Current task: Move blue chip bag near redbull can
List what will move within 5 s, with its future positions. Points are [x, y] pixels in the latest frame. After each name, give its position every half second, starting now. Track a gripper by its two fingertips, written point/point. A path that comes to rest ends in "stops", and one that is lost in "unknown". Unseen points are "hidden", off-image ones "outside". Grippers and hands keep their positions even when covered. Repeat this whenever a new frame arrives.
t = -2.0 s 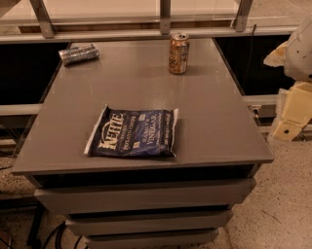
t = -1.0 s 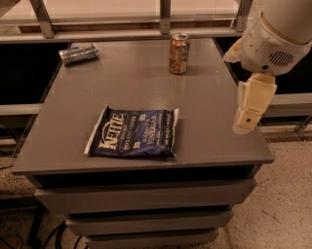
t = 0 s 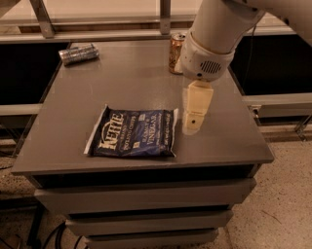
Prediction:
blue Kettle chip bag: [134, 133] [134, 133] [134, 133] [133, 132] [131, 128] [128, 125] [126, 124] [128, 126] [129, 126] [132, 120] [136, 108]
robot gripper with yellow fingers: [189, 132]/[176, 70] [185, 140]/[171, 82] [182, 148]/[166, 95] [178, 153]/[163, 104] [174, 152]/[162, 107] [169, 146]/[162, 113] [166, 133]/[163, 124] [166, 137]/[164, 129] [167, 139]/[165, 131] [169, 131]/[167, 124] [169, 119]/[167, 112]

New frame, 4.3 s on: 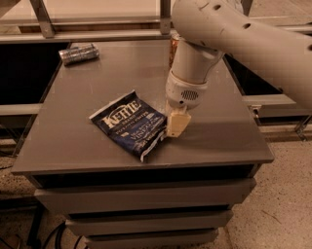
blue Kettle chip bag: [131, 124] [134, 112] [134, 102] [129, 94] [125, 90] [120, 86] [115, 82] [108, 74] [105, 69] [105, 63] [107, 59]
robot gripper with yellow fingers: [169, 136]/[167, 128] [169, 123]/[167, 116] [166, 112]/[164, 106] [161, 104]/[159, 98] [157, 99]/[155, 93] [153, 94]/[152, 88] [149, 88]/[147, 83] [142, 78]/[140, 73] [138, 72]/[137, 67] [137, 67]/[136, 62] [137, 65]/[136, 60]

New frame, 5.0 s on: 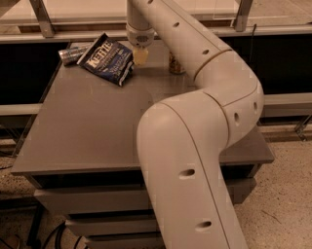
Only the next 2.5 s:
robot gripper with yellow fingers: [137, 65]/[136, 60] [135, 65]/[134, 60] [133, 65]/[132, 60] [132, 64]/[131, 60] [132, 65]/[131, 59] [133, 74]/[131, 53]

